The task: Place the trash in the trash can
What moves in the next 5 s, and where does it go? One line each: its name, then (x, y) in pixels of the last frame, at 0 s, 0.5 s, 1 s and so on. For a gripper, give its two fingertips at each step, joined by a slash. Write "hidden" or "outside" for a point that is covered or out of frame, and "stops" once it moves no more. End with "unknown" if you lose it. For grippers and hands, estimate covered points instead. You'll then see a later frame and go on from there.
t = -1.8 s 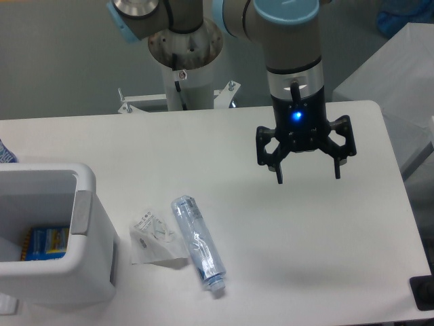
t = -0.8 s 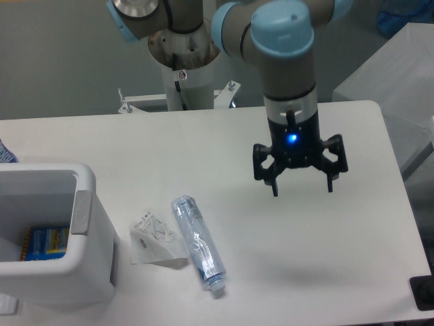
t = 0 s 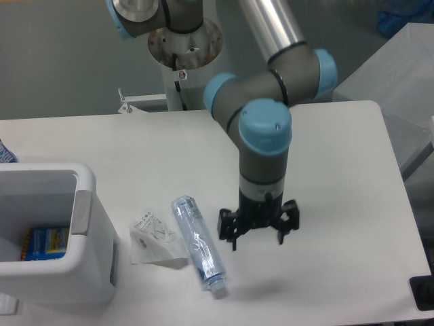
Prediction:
clear plastic bottle: (198, 242) (198, 242) (198, 242) (198, 242) (198, 242) (198, 242) (198, 242) (198, 242) (198, 242) (200, 243) (207, 243)
gripper: (278, 242)/(235, 248) (259, 261)/(220, 267) (249, 280)/(211, 288) (239, 279)/(202, 288) (232, 271)/(195, 279) (227, 269)/(191, 276) (226, 269)/(190, 277) (229, 268)/(195, 275) (230, 269)/(196, 276) (228, 269)/(199, 276) (226, 270)/(201, 276)

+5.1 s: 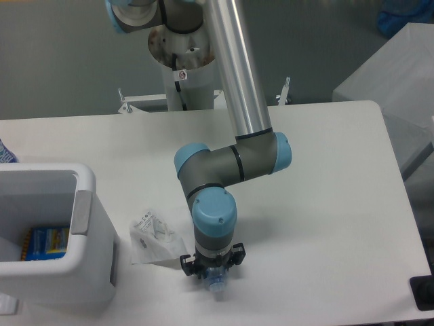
clear plastic bottle: (209, 243) (212, 244) (217, 254) (153, 216) (88, 178) (26, 184) (15, 198) (14, 221) (20, 224) (23, 221) (20, 226)
gripper: (226, 270)/(201, 276) (227, 271)/(202, 276) (236, 282)/(206, 287) (228, 268)/(186, 271) (104, 204)/(50, 197) (17, 217)/outside (0, 235)/outside (12, 240)/outside (19, 232)/outside (29, 232)/outside (36, 231)/outside

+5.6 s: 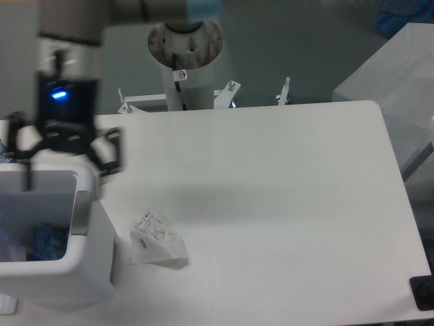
crumpled white wrapper: (157, 240) (157, 240) (157, 240) (157, 240) (157, 240) (160, 235) (164, 231) (164, 224) (172, 225) (188, 221) (130, 205)
gripper: (80, 195)/(14, 184) (217, 176)/(166, 183) (228, 200)/(188, 208) (221, 223)/(184, 232) (206, 238)/(170, 249) (194, 244)/(158, 253) (187, 244)/(165, 250) (174, 246)/(169, 247) (178, 250)/(178, 250) (223, 255)/(222, 255) (139, 232)/(137, 232)

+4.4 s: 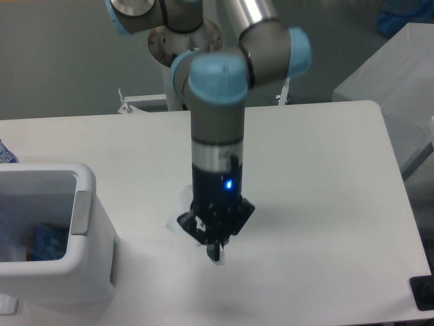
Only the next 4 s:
crumpled white wrapper: (194, 223) (141, 204) (45, 213) (20, 209) (23, 204) (33, 231) (58, 239) stops
gripper: (222, 256)/(221, 256) (159, 233)/(157, 233) (19, 239)/(17, 239) outside outside (1, 252)/outside (26, 240)/outside (105, 201)/(39, 196) (252, 197)/(196, 211)

